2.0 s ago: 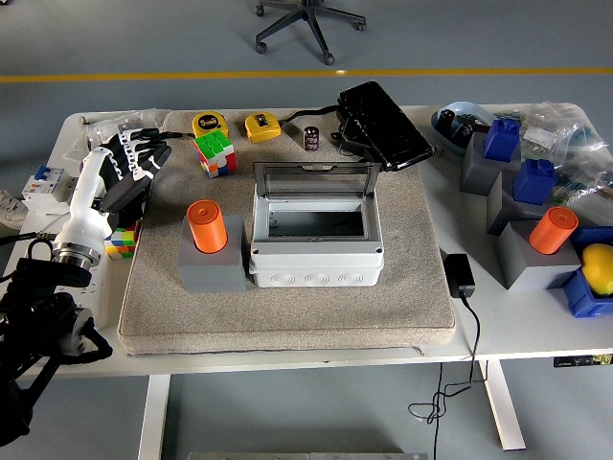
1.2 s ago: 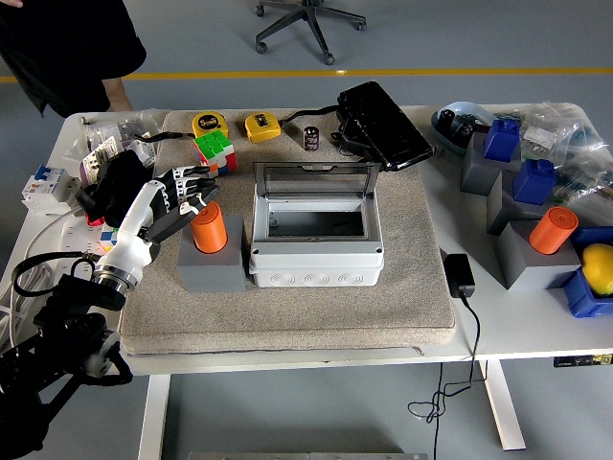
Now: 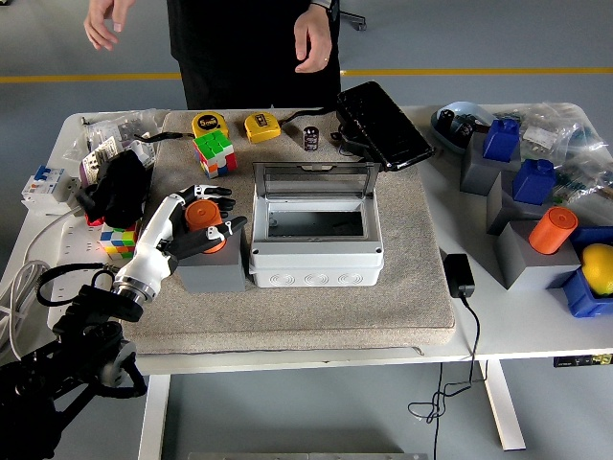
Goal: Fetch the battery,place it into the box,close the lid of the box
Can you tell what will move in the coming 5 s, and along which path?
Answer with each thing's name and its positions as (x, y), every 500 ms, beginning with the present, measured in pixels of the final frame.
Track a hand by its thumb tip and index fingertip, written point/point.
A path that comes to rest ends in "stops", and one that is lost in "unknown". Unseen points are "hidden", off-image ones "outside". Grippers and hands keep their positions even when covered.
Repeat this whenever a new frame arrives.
orange cylindrical battery: (207, 228) (208, 229) (209, 229) (216, 222) (249, 198) (292, 200) (318, 208) (316, 212) (317, 223) (322, 231) (325, 231)
five-fingered robot hand: (245, 219)/(231, 192) (249, 222)/(232, 199) (246, 211)/(229, 209) (253, 204)/(238, 205) (294, 200)/(278, 188) (331, 215)/(322, 189) (354, 225)/(349, 196) (349, 229)/(344, 198) (356, 236)/(357, 199) (386, 235)/(373, 168) (392, 180)/(374, 126)
human hand with bracelet on the left: (119, 29)/(117, 41) (126, 31)/(125, 43) (120, 43)/(120, 54) (136, 60)/(136, 68) (149, 65)/(148, 71) (151, 71)/(150, 77) (150, 70)/(149, 76) (149, 72)/(150, 78) (148, 73)/(150, 79) (151, 74)/(153, 80) (153, 75)/(155, 80)
human hand with watch on the right: (301, 57)/(297, 70) (314, 79)/(312, 93) (302, 108)/(309, 125) (293, 146)/(305, 170) (289, 155)/(302, 182) (289, 159)/(300, 184) (287, 159)/(299, 184) (288, 158)/(300, 184) (289, 160)/(300, 185) (288, 155)/(299, 183) (287, 154)/(299, 185)

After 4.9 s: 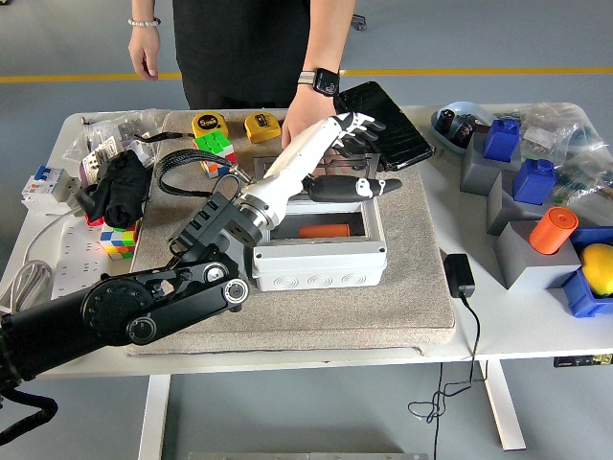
tinted transparent box lid: (316, 175) (316, 175) (317, 181) (317, 197) (317, 218) stops
five-fingered robot hand: (399, 183)/(384, 126) (364, 166)/(331, 125) (353, 191)/(327, 151) (349, 214)/(328, 176) (357, 224)/(336, 188) (299, 126)/(285, 103) (144, 92)/(152, 98) (104, 85)/(113, 91) (74, 78)/(83, 84) (61, 71)/(68, 76) (52, 67)/(58, 73)
human hand with bracelet on the left: (153, 75)/(155, 80) (154, 75)/(156, 80) (154, 74)/(156, 79) (154, 73)/(156, 79) (159, 64)/(162, 70) outside outside outside outside outside outside
human hand with watch on the right: (286, 154)/(299, 185) (287, 155)/(300, 187) (284, 154)/(298, 183) (283, 154)/(297, 181) (284, 155)/(297, 181) (254, 109)/(282, 135) (144, 60)/(146, 65) outside outside outside outside

